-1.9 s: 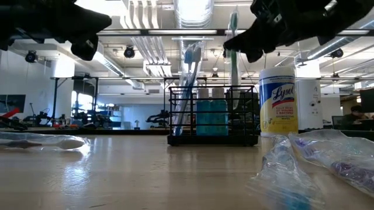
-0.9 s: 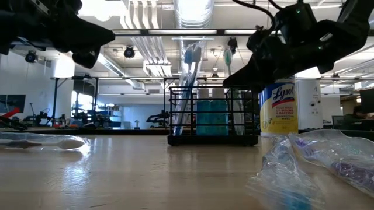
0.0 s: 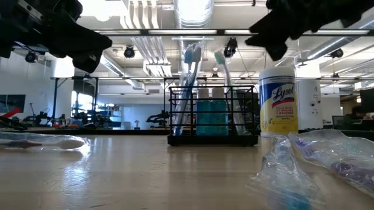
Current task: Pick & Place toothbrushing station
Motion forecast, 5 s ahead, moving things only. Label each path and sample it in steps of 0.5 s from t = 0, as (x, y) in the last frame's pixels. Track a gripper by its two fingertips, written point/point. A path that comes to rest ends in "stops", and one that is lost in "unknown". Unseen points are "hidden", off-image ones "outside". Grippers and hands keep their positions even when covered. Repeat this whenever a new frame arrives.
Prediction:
wrapped green toothbrush: (352, 153) (352, 153) (352, 153) (352, 153) (349, 152) (345, 152) (336, 143) (304, 97) (273, 52) (249, 22) (238, 17)
wrapped blue toothbrush: (287, 177) (287, 177) (287, 177) (287, 177) (293, 177) (299, 177) (304, 177) stops
robot's left gripper: (112, 41)/(110, 39) (109, 50)/(107, 48) (105, 57)/(102, 55) (91, 62)/(87, 60) (82, 67)/(78, 65) (81, 67)/(77, 65) (81, 68)/(77, 66) (79, 71)/(75, 69) (78, 71)/(74, 69) (78, 71)/(74, 69) (87, 67)/(83, 65)
robot's right gripper: (250, 30)/(247, 40) (296, 4)/(294, 10) (324, 39)/(324, 40) (362, 84)/outside (337, 134)/(367, 142) (341, 155)/(353, 155) (282, 127)/(282, 127) outside outside (262, 10)/(262, 10) outside

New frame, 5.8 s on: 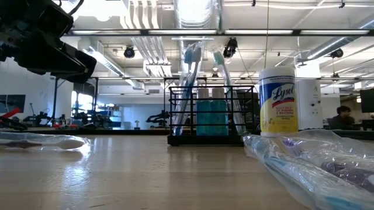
wrapped green toothbrush: (220, 9) (225, 33) (230, 56) (232, 76) (234, 86) stops
robot's left gripper: (84, 67)/(80, 66) (84, 69)/(80, 67) (83, 70)/(79, 68) (83, 71)/(79, 70) (82, 74)/(78, 72) (81, 75)/(77, 73) (81, 74)/(77, 73) (78, 74)/(74, 72) (80, 68)/(76, 66) (89, 55)/(85, 54) (91, 52)/(87, 50)
robot's right gripper: outside outside (233, 26)/(233, 26) (225, 49)/(225, 49) (227, 66)/(227, 66) (235, 68)/(235, 68) (232, 55)/(233, 56) (245, 5)/(247, 11) outside outside outside

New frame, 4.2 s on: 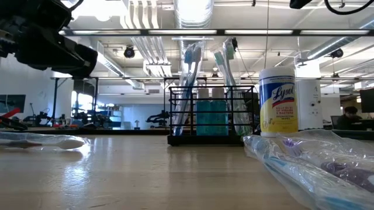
wrapped blue toothbrush: (306, 177) (306, 177) (306, 177) (306, 177) (306, 177) (306, 177) (305, 178) (236, 173) (173, 175) (161, 176) (161, 176)
robot's left gripper: (83, 62)/(79, 60) (91, 52)/(87, 51) (94, 53)/(91, 51) (117, 54)/(116, 53) (181, 54)/(181, 52) (247, 90)/(249, 88) (277, 140)/(321, 130) (209, 157)/(244, 164) (193, 108)/(217, 99) (175, 125)/(208, 125) (177, 159)/(211, 164)
robot's right gripper: outside outside (306, 18)/(306, 18) (313, 12)/(313, 12) (311, 5)/(311, 5) (307, 14)/(307, 14) (308, 19)/(308, 19) stops

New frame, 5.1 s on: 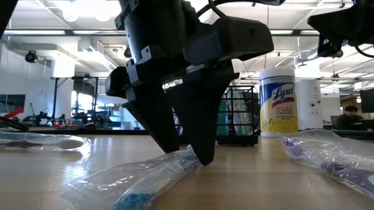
wrapped blue toothbrush: (161, 176) (126, 163) (120, 157) (101, 112) (64, 37) (53, 12) (61, 20) (68, 28) (75, 26) (82, 21) (109, 12)
robot's left gripper: (175, 161)/(207, 167) (180, 162)/(193, 166) (186, 165)/(190, 166) (186, 133)/(187, 133) outside outside outside (71, 10)/(71, 10) (66, 12)/(66, 12) (70, 17)/(70, 16) outside
robot's right gripper: (308, 21)/(308, 21) (308, 21)/(308, 21) (308, 21)/(308, 21) (308, 24)/(308, 24) (307, 24)/(307, 24) (307, 27)/(307, 27) (308, 15)/(308, 15) (308, 10)/(308, 10) (308, 11)/(308, 11) (308, 11)/(308, 11) (309, 6)/(309, 6)

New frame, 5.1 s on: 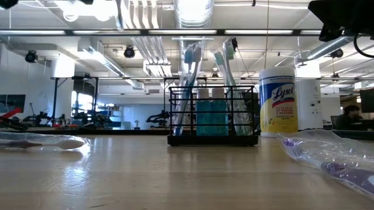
wrapped blue toothbrush: (120, 8) (161, 15) (179, 35) (184, 59) (180, 74) (179, 87) stops
robot's left gripper: outside outside (179, 8)/(179, 7) (189, 34)/(189, 34) (183, 51)/(183, 51) (183, 72)/(183, 72) (184, 76)/(184, 76) (183, 80)/(183, 78) (178, 64)/(176, 56) (142, 33)/(137, 27) (118, 34)/(118, 34)

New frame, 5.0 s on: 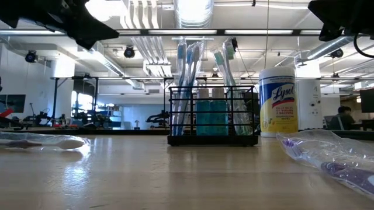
robot's left gripper: (118, 34)/(118, 34) (112, 40)/(112, 40) (104, 48)/(104, 48) (99, 45)/(99, 44) (98, 45)/(98, 45) outside (87, 45)/(86, 44) (70, 90)/(54, 84) (59, 124)/(39, 125) (57, 142)/(37, 148) (51, 152)/(38, 157)

